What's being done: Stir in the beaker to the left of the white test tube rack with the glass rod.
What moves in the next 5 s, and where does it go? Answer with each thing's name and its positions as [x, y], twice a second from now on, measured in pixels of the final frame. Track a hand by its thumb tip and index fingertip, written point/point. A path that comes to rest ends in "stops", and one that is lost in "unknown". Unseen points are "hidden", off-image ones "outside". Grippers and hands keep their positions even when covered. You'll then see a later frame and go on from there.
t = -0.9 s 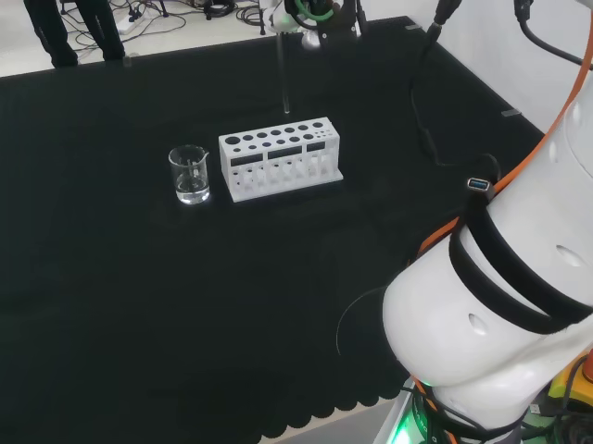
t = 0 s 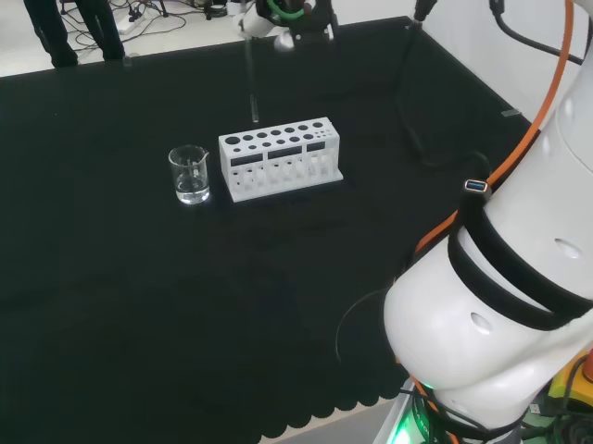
glass rod: [249, 62] [213, 72] [191, 80] [178, 87] [176, 93] [177, 104] [179, 119] [185, 124] [191, 125] [181, 132] [176, 136]
white and black robot hand: [245, 27]/[239, 20] [207, 38]/[200, 29] [184, 47]/[177, 37] [171, 55]/[165, 46] [168, 61]/[162, 54] [169, 72]/[163, 64] [171, 87]/[165, 77] [179, 93]/[173, 84] [186, 95]/[179, 85] [175, 102]/[168, 92] [171, 107]/[164, 97]

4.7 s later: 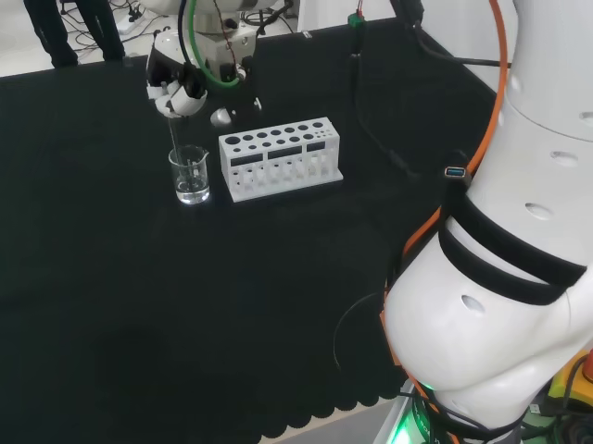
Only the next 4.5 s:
glass rod: [173, 136] [178, 136] [183, 137] [185, 137] [177, 136] [174, 136] [174, 135] [175, 135] [173, 132] [177, 128]
white and black robot hand: [168, 106]/[160, 96] [173, 107]/[166, 97] [178, 107]/[172, 98] [181, 107]/[174, 98] [171, 107]/[165, 97] [168, 106]/[161, 97] [169, 105]/[162, 96] [169, 105]/[162, 96] [168, 101]/[160, 92] [171, 98]/[164, 89]

